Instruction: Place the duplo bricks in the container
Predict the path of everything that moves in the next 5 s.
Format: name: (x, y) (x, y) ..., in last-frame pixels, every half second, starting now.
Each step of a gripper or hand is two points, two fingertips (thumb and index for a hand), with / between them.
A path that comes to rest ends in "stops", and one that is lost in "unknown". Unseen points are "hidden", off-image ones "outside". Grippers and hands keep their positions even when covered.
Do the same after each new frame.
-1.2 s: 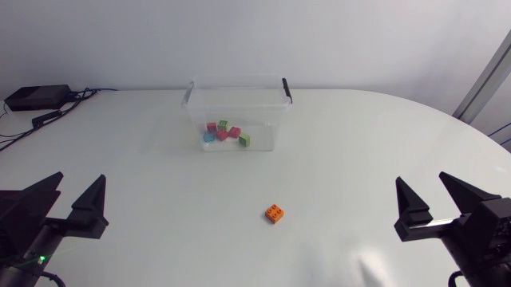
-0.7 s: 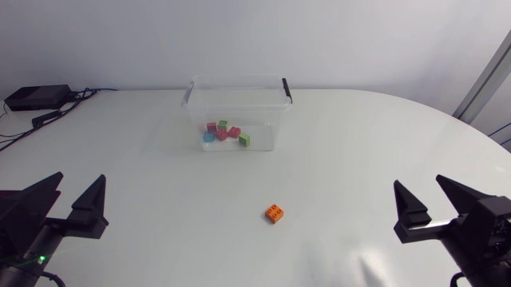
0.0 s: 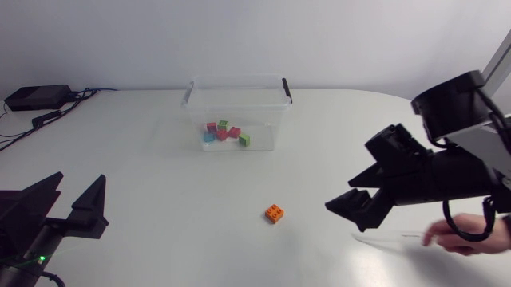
orange duplo brick: (274, 214) (313, 228) (352, 243) (352, 243) hidden (350, 242) hidden hidden hidden (228, 122) (216, 143)
human hand: (438, 242)/(424, 243) outside outside outside (444, 265)/(438, 254) outside outside outside outside outside outside
robot's left gripper: (66, 176)/(111, 180) (66, 176)/(111, 180) (66, 176)/(111, 180) (66, 176)/(111, 180) (66, 176)/(111, 180) (66, 176)/(111, 180) (66, 176)/(111, 180) (66, 176)/(111, 180) (66, 176)/(111, 180) (47, 179)/(94, 178) (47, 179)/(94, 178)
robot's right gripper: (323, 214)/(347, 190) (296, 233)/(317, 207) (292, 241)/(313, 216) (339, 251)/(371, 237) (340, 255)/(358, 251) (339, 246)/(351, 243) (341, 176)/(353, 174) (314, 109)/(327, 108) (286, 86)/(298, 85) (294, 76)/(328, 74) (346, 88)/(389, 86)

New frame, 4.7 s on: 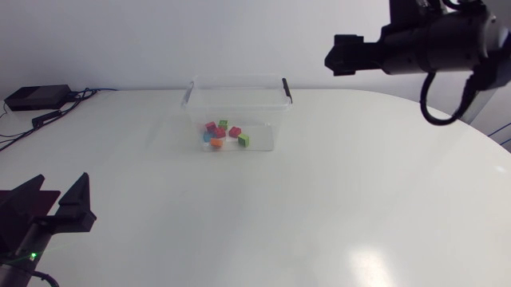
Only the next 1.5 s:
robot's right gripper: (322, 69)/(362, 68) (358, 97)/(404, 93) (375, 142)/(421, 136) (393, 162)/(439, 158)

